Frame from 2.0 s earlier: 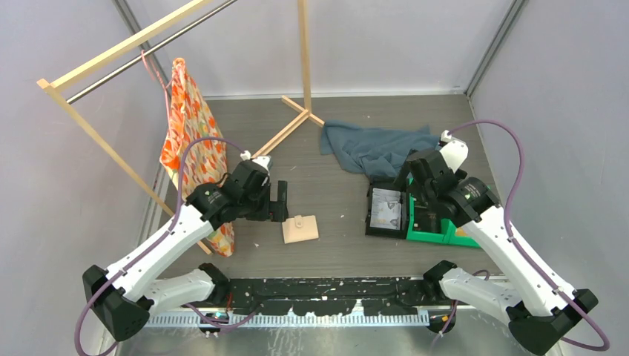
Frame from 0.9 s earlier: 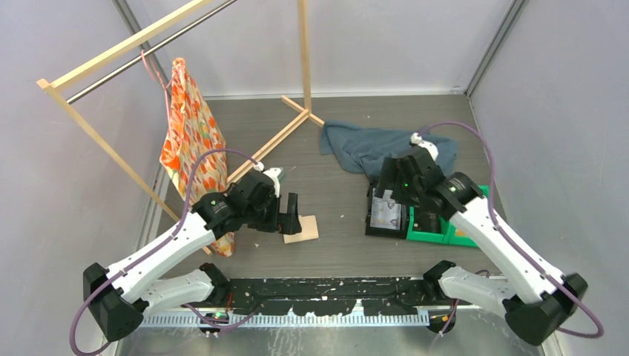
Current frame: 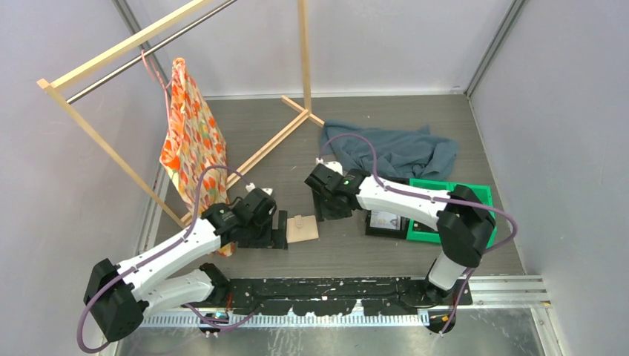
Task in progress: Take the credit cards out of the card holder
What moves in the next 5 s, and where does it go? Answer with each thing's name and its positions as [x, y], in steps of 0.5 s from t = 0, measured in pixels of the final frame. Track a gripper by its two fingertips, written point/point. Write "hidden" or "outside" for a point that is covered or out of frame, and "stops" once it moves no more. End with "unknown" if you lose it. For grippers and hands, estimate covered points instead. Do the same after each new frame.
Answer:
tan card holder: [300, 229] [300, 229] [300, 229] [304, 235] [310, 243] [313, 251] [312, 250] [306, 249] stops
robot's left gripper: [259, 245]/[286, 246] [257, 245]/[283, 240] [256, 246]/[282, 242] [273, 218]/[299, 218] [296, 229]/[320, 231] [293, 237]/[318, 235] [278, 230]/[302, 224] [274, 227]/[299, 222] [265, 228]/[289, 229] [290, 241]/[308, 251] [298, 241]/[311, 250]
robot's right gripper: [321, 219]/[336, 217] [299, 225]/[313, 221] [304, 228]/[318, 225] [330, 218]/[349, 219] [330, 220]/[355, 224] [330, 228]/[354, 236] [323, 242]/[341, 252] [313, 237]/[329, 249] [323, 214]/[339, 226] [346, 213]/[364, 225] [357, 213]/[377, 226]

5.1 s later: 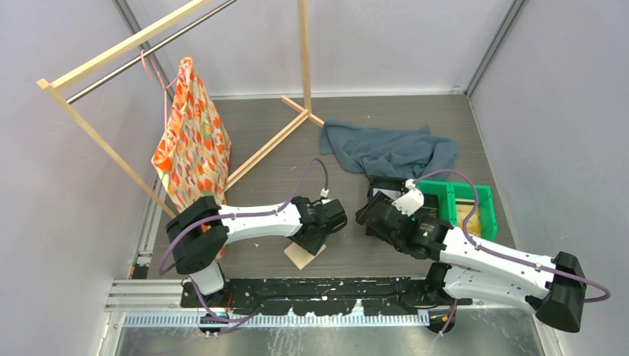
tan card holder: [306, 249] [305, 249] [303, 247] [303, 247] [303, 247] [303, 246] [307, 239] [305, 235] [312, 224] [315, 216] [310, 217]
black bin: [387, 208] [387, 208] [387, 208] [387, 208] [387, 208] [387, 208] [387, 208] [387, 208] [388, 208] [395, 209] [405, 209]
green two-compartment bin: [451, 212] [451, 212] [451, 212] [451, 212] [451, 212] [451, 212] [451, 212] [451, 212] [452, 213] [459, 214] [469, 215]
robot's left gripper: [298, 241]/[310, 250] [301, 241]/[306, 245] [301, 237]/[301, 238] [295, 212]/[295, 212] [287, 231]/[313, 242] [292, 238]/[299, 242] [299, 228]/[300, 229] [304, 220]/[305, 220] [311, 206]/[312, 206] [296, 219]/[296, 219] [279, 218]/[280, 218]
robot's right gripper: [358, 213]/[377, 226] [357, 214]/[377, 226] [349, 208]/[370, 219] [342, 211]/[363, 221] [340, 213]/[362, 223] [344, 213]/[366, 223] [343, 214]/[365, 224] [338, 211]/[360, 221] [332, 190]/[355, 200] [356, 188]/[378, 200] [326, 206]/[345, 213]

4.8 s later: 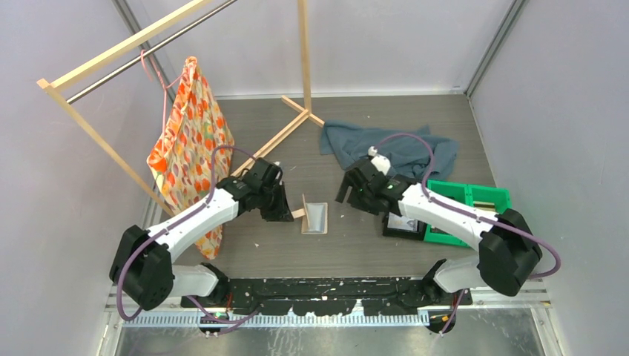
tan card holder: [313, 216] [304, 217] [301, 218] [297, 221] [309, 229] [320, 232] [331, 233] [329, 234] [332, 234] stops
robot's left gripper: [290, 219]/[291, 219] [271, 225]/[272, 224] [268, 227]/[269, 227] [271, 231]/[272, 231] [281, 237]/[282, 237] [282, 219]/[296, 220] [289, 228]/[306, 228] [302, 224]/[315, 223] [316, 229]/[322, 228] [309, 241]/[314, 241] [308, 244]/[310, 244]
robot's right gripper: [339, 198]/[362, 206] [323, 212]/[339, 218] [317, 214]/[329, 219] [318, 225]/[318, 225] [325, 224]/[325, 224] [341, 229]/[341, 229] [359, 236]/[370, 240] [340, 214]/[355, 217] [329, 231]/[339, 234] [338, 238]/[346, 240] [322, 231]/[338, 233]

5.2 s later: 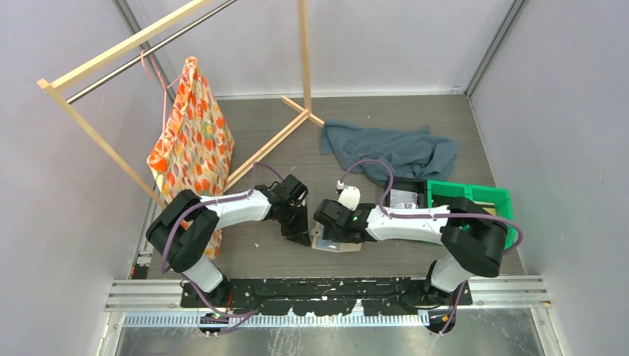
tan card holder: [337, 236] [347, 238] [348, 239] [348, 239] [345, 232] [330, 229] [317, 233] [311, 234] [311, 235] [315, 234] [310, 232]
robot's left gripper: [308, 243]/[310, 243] [307, 241]/[310, 241] [310, 234]/[329, 233] [317, 236]/[332, 236] [322, 231]/[323, 231] [320, 229]/[321, 229] [303, 231]/[304, 231] [285, 239]/[286, 239] [280, 241]/[281, 241] [288, 232]/[289, 233] [278, 219]/[286, 219]
robot's right gripper: [328, 233]/[342, 235] [347, 236]/[361, 239] [345, 236]/[360, 238] [346, 236]/[361, 239] [346, 235]/[361, 238] [330, 227]/[348, 232] [329, 227]/[343, 231] [326, 231]/[332, 232] [313, 232]/[322, 235] [302, 227]/[309, 230] [299, 225]/[306, 228]

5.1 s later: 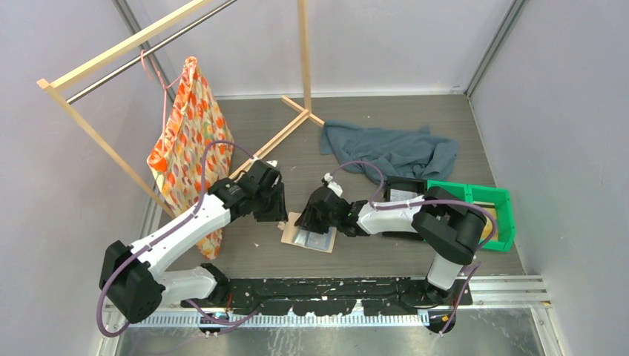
robot's left gripper: [278, 219]/[287, 218] [283, 221]/[291, 220] [303, 223]/[309, 223] [308, 224]/[313, 224] [300, 229]/[305, 229] [296, 226]/[302, 226] [299, 229]/[308, 229] [308, 227]/[316, 227] [301, 234]/[310, 233] [299, 231]/[306, 230] [296, 231]/[303, 230]
robot's right gripper: [296, 224]/[302, 227] [295, 215]/[309, 219] [337, 214]/[346, 218] [334, 226]/[336, 227] [327, 226]/[329, 227] stops

